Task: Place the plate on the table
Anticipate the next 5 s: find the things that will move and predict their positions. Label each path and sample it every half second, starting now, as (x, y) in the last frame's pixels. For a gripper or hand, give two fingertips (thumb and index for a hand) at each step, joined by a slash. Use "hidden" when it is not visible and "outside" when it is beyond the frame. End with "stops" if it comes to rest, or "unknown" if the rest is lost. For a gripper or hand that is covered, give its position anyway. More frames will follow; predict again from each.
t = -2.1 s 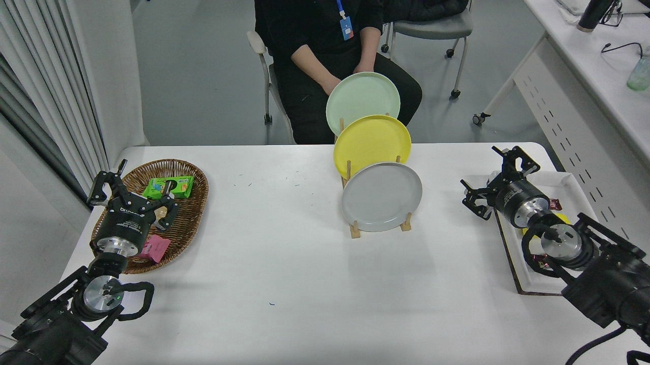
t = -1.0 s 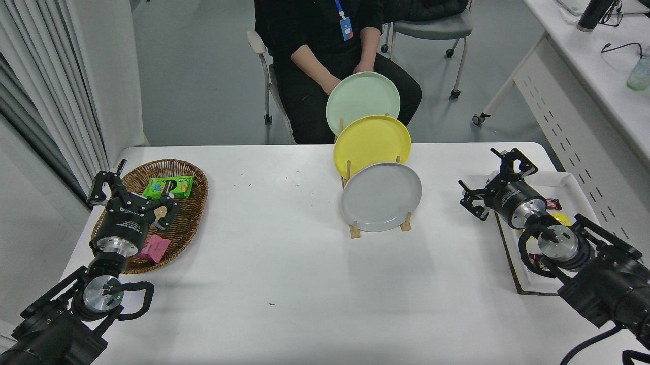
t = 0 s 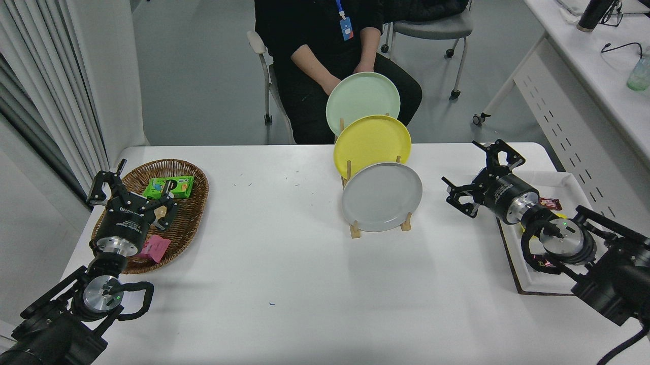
robot's right gripper: (477, 144)/(449, 176) (448, 165)/(422, 198) (422, 156)/(399, 190) (419, 140)/(396, 175) (419, 136)/(397, 171) (410, 144)/(391, 174) (400, 147)/(386, 171) (394, 148)/(383, 168) (392, 149)/(384, 165) (390, 148)/(382, 164) (391, 154)/(383, 170)

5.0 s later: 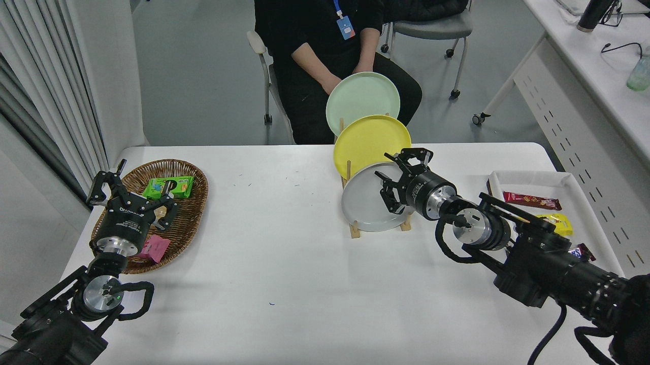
grey plate: (382, 197) (382, 197) (382, 197) (382, 197) (382, 197) (382, 196) (382, 196) (380, 195) (374, 193) (369, 189) (365, 186)
left hand: (343, 87)/(341, 98) (343, 87)/(341, 98) (344, 85)/(341, 96) outside outside outside outside outside (319, 73)/(316, 84) (283, 61)/(279, 68) (281, 66)/(277, 73)
robot's right gripper: (391, 154)/(383, 170) (396, 154)/(387, 170) (404, 152)/(396, 166) (405, 151)/(398, 163) (404, 153)/(398, 162) (403, 154)/(399, 161) (403, 155)/(399, 161) (402, 157)/(400, 161) (400, 159)/(400, 159) (397, 158)/(397, 158) (395, 153)/(395, 153)

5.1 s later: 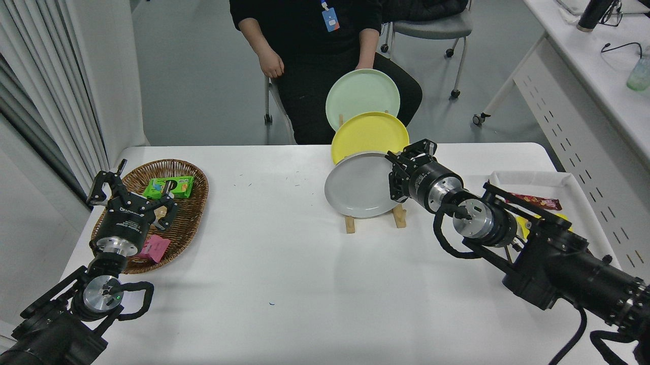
grey plate: (365, 185) (352, 157) (344, 136) (329, 137) (309, 161) (289, 192) (267, 215) (263, 233) (279, 245) (289, 272) (297, 301)
left hand: (283, 69)/(279, 76) (282, 73)/(279, 81) (282, 73)/(279, 81) (282, 73)/(279, 81) (283, 73)/(280, 81) (282, 73)/(278, 81) (268, 70)/(264, 80) (241, 62)/(237, 71) (219, 52)/(215, 61) (215, 51)/(210, 59) (230, 56)/(225, 64)
right hand: (354, 73)/(359, 83) (354, 73)/(359, 83) (354, 73)/(359, 83) (354, 73)/(359, 83) (345, 44)/(344, 51) (331, 1)/(324, 5) outside outside outside (255, 90)/(257, 101) (284, 85)/(284, 96)
robot's right gripper: (394, 151)/(394, 151) (391, 126)/(391, 126) (383, 96)/(383, 96) (360, 99)/(360, 99) (343, 117)/(343, 117) (328, 149)/(328, 149) (307, 177)/(307, 177) (308, 206)/(308, 206) (325, 223)/(325, 223) (334, 254)/(334, 254) (342, 286)/(342, 286)

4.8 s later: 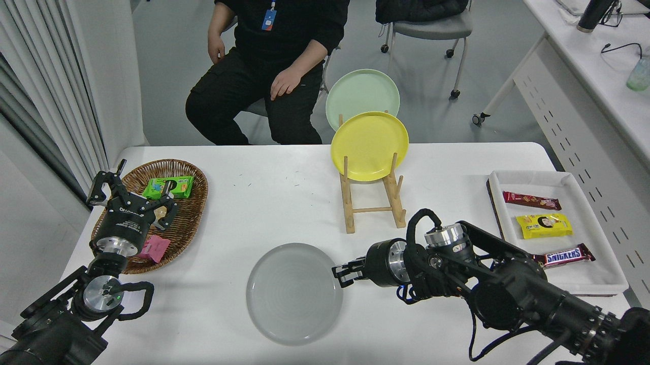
grey plate: (295, 293) (301, 315) (303, 315) (309, 313) (312, 317) stops
left hand: (224, 55)/(219, 63) (241, 59)/(234, 67) (266, 64)/(261, 74) (298, 70)/(296, 82) (324, 82)/(322, 94) (332, 107)/(330, 122) (334, 115)/(333, 131) stops
right hand: (272, 88)/(272, 99) (303, 79)/(303, 90) (340, 68)/(343, 77) (354, 65)/(359, 73) (374, 66)/(381, 74) (388, 77)/(395, 88) (392, 81)/(400, 92) stops
robot's right gripper: (339, 275)/(339, 275) (345, 301)/(345, 301) (347, 306)/(347, 306) (356, 302)/(352, 304) (374, 288)/(342, 300) (361, 259)/(329, 268) (352, 237)/(319, 252) (345, 161)/(313, 190) (385, 132)/(361, 170) (444, 127)/(417, 163) (489, 132)/(459, 164)

